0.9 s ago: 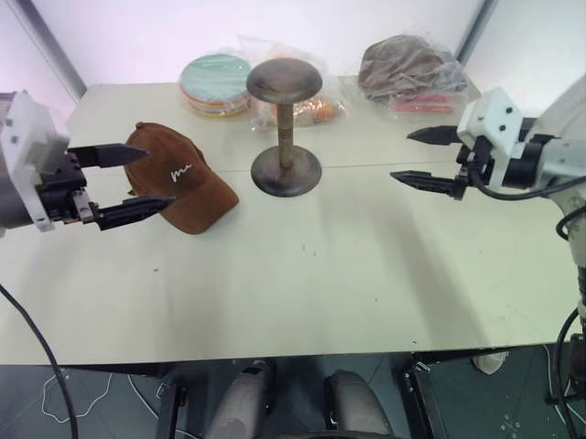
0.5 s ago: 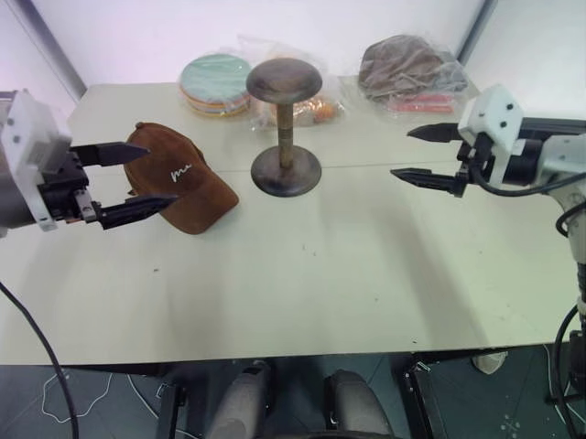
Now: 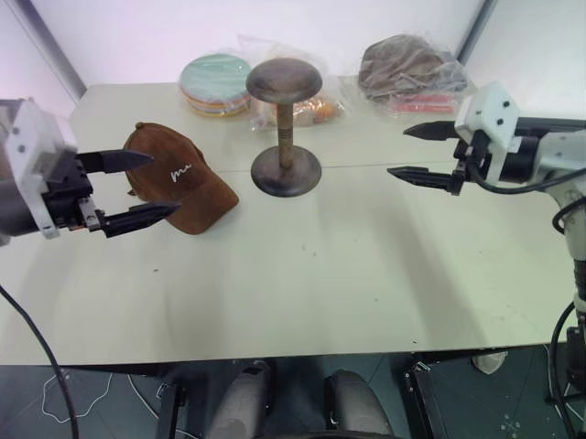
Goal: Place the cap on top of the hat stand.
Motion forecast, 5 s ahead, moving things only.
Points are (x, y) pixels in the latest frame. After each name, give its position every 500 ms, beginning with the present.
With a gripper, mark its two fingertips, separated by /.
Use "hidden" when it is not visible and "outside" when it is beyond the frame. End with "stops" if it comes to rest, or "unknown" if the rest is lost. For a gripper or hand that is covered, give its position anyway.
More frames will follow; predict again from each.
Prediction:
brown baseball cap: (178, 177) (178, 177) (178, 177) (180, 177) (183, 177) (180, 177) (174, 176) (169, 142) (165, 86) (225, 25) (275, 38)
left gripper: (155, 158)/(181, 205) (159, 172)/(186, 220) (200, 206)/(202, 243) (205, 204)/(208, 237) (200, 198)/(209, 228) (188, 196)/(199, 225) (181, 206)/(185, 216) (173, 182)/(176, 187) (164, 139)/(167, 142) (207, 74)/(213, 81) (250, 94)/(256, 102)
right gripper: (403, 132)/(386, 170) (397, 135)/(382, 173) (394, 138)/(380, 175) (391, 141)/(377, 178) (389, 143)/(376, 181) (389, 142)/(376, 180) (391, 142)/(377, 179) (390, 140)/(377, 178) (389, 137)/(376, 175) (390, 132)/(377, 170) (392, 128)/(377, 167)

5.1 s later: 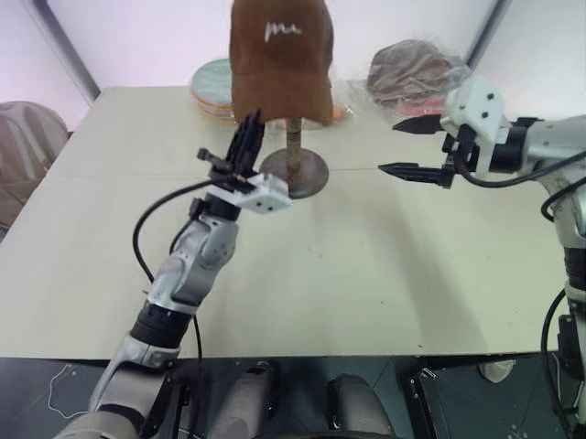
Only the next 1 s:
brown baseball cap: (281, 50) (290, 123) (293, 128)
left gripper: (257, 110)/(263, 118) (266, 172)/(269, 181) (260, 180)/(279, 202)

